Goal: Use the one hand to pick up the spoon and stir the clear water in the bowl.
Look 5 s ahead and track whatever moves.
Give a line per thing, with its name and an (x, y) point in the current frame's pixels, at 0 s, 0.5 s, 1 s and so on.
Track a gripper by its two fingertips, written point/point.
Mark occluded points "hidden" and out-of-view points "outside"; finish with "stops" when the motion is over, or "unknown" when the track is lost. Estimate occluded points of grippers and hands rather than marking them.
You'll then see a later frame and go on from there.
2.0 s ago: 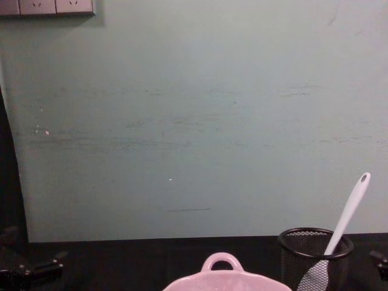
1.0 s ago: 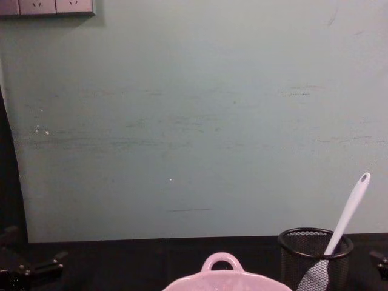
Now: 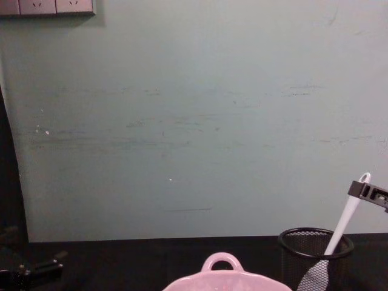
white silicone spatula: (333, 244) (333, 244) (333, 244) (333, 244) (333, 244) (336, 220) (309, 205) (275, 193) (240, 182) (248, 226) (239, 270)
robot's right gripper: (354, 188)/outside (337, 188)/(371, 208) (335, 189)/(367, 207) (343, 193)/(361, 202) (352, 197)/(357, 200) (351, 173)/(356, 175) (349, 113)/(354, 112) (324, 63)/(329, 63) (240, 90)/(245, 90) (250, 165)/(254, 163) (239, 204)/(243, 202)

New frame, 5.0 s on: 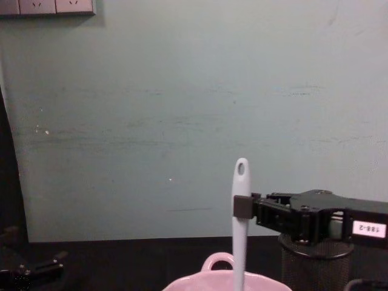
white silicone spatula: (239, 270) (204, 270) (199, 261) (227, 257) (231, 266) (204, 271) (211, 264) (250, 256) (226, 268) (187, 256) (222, 252)
robot's right gripper: (239, 204)/(243, 202) (196, 212)/(201, 210) (191, 199)/(196, 197) (229, 195)/(234, 193) (229, 209)/(234, 207) (189, 218)/(194, 215) (198, 200)/(204, 198) (239, 197)/(244, 194) (217, 202)/(222, 200) (183, 197)/(189, 195) (210, 185)/(216, 183)

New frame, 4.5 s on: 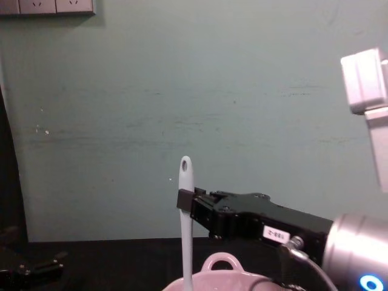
white silicone spatula: (187, 256) (222, 252) (258, 249) (216, 268) (205, 261) (234, 245) (238, 250) (198, 263) (205, 261) (227, 256) (249, 250)
robot's right gripper: (183, 197)/(189, 195) (210, 185)/(216, 183) (251, 188)/(256, 186) (215, 208)/(221, 206) (187, 200)/(193, 198) (223, 188)/(228, 186) (238, 188)/(243, 186) (193, 200)/(199, 198) (183, 187)/(189, 186) (226, 178)/(232, 176) (244, 190)/(250, 188)

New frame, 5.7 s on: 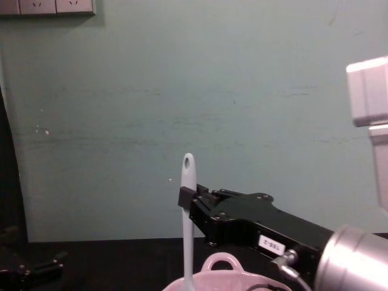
white silicone spatula: (189, 253) (216, 239) (247, 240) (229, 254) (196, 261) (212, 245) (246, 245) (267, 254) (290, 229) (314, 195) (338, 160)
robot's right gripper: (185, 194)/(191, 191) (209, 186)/(215, 184) (255, 178)/(261, 176) (230, 202)/(236, 200) (188, 196)/(194, 194) (207, 191)/(213, 189) (243, 187)/(249, 185) (263, 194)/(269, 192) (279, 190)/(285, 188) (310, 131)/(316, 131) (352, 97)/(358, 99)

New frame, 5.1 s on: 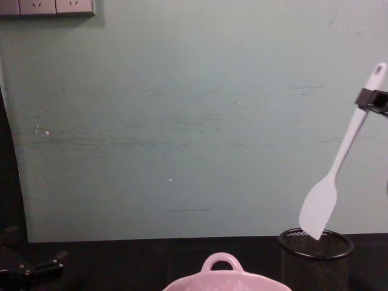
white silicone spatula: (343, 153) (342, 174) (340, 195) (337, 220) (332, 237) (331, 243) stops
robot's right gripper: (363, 96)/(369, 99) (376, 124)/(381, 128) (367, 146)/(372, 150) (362, 173)/(367, 176) (355, 191)/(360, 195) (352, 196)/(357, 199) (350, 195)/(358, 199) (339, 188)/(367, 204) (337, 176)/(380, 198) (364, 168)/outside outside

